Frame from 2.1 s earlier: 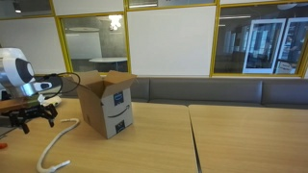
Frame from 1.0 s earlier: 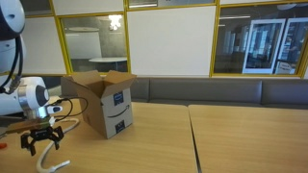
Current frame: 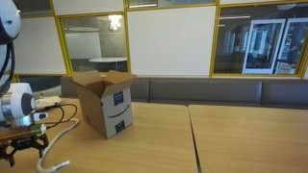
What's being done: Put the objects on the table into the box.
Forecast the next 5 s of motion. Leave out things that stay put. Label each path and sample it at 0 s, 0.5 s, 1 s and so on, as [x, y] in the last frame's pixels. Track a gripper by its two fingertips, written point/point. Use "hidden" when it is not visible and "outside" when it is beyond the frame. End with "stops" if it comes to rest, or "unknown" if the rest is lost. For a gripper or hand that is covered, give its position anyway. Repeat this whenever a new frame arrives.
gripper: [41, 157]/[15, 164] [48, 158]/[22, 167] [50, 165]/outside [57, 160]/[33, 169] [64, 155]/[42, 162] [63, 155]/[40, 162] [56, 157]/[33, 165] [52, 160]/[27, 168] [48, 163]/[23, 171] [43, 167]/[31, 171] [38, 169]/[35, 170]

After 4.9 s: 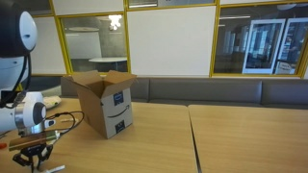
white rope: [50, 147] [52, 141] [58, 121] [60, 98] [61, 68] [66, 57] [76, 70] [82, 81] [82, 87] stops
gripper: [38, 169]/[35, 170] [41, 155]/[38, 156] [48, 114]/[45, 115] [50, 70]/[47, 70] [47, 36]/[44, 37] [59, 12]/[57, 14] [84, 33]/[81, 34] [96, 66]/[94, 66] [99, 86]/[98, 86] [102, 101]/[100, 102] [105, 94]/[97, 95]

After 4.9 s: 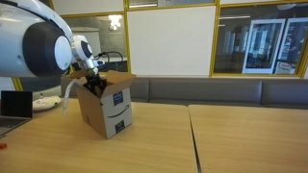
gripper: [105, 96]/[98, 97] [105, 76]/[92, 79] [101, 61]/[88, 64] [88, 56]/[73, 59] [72, 61]/[54, 62] [65, 72]/[47, 71] [70, 86]/[54, 85] [74, 95]/[58, 93] [77, 97]/[62, 95] [72, 98]/[66, 97] [69, 93]/[68, 93]

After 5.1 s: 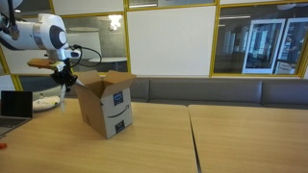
white rope: [80, 84] [83, 75] [85, 66] [91, 79] [88, 86] [88, 91] hidden hidden hidden hidden hidden
gripper: [70, 92]/[68, 91] [71, 72]/[69, 72] [81, 58]/[79, 58] [92, 76]/[91, 76] [96, 88]/[95, 89] [97, 97]/[95, 98] [101, 95]/[92, 97] [100, 79]/[86, 82] [102, 49]/[87, 53] [113, 28]/[97, 33] [122, 29]/[106, 33]

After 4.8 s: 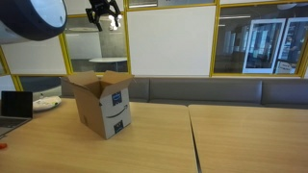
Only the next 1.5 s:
gripper: [119, 27]/[103, 31] [126, 37]/[110, 41] [131, 48]/[114, 49] [133, 48]/[115, 50]

